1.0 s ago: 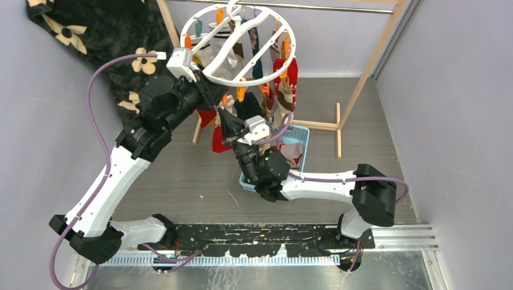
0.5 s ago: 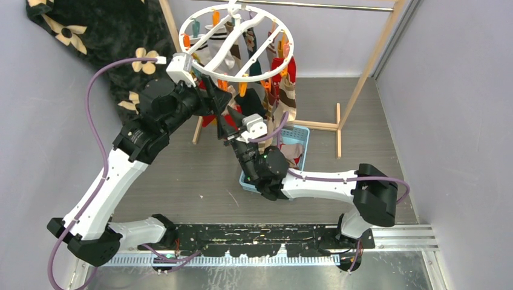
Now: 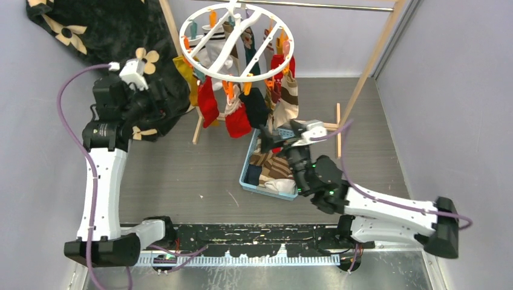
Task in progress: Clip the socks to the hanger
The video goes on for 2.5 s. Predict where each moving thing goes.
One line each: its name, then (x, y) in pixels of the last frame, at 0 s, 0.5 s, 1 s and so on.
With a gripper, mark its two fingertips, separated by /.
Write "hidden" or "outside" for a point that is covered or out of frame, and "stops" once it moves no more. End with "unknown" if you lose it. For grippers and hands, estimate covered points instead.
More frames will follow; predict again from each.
robot's left gripper: (162, 105)/(183, 102) (166, 149)/(187, 144) (166, 150)/(187, 148) (169, 144)/(190, 143) stops
robot's right gripper: (262, 124)/(289, 118) (342, 131)/(366, 144) (358, 145)/(378, 160) (346, 141)/(366, 154) (335, 139)/(355, 148) (334, 137)/(355, 145)

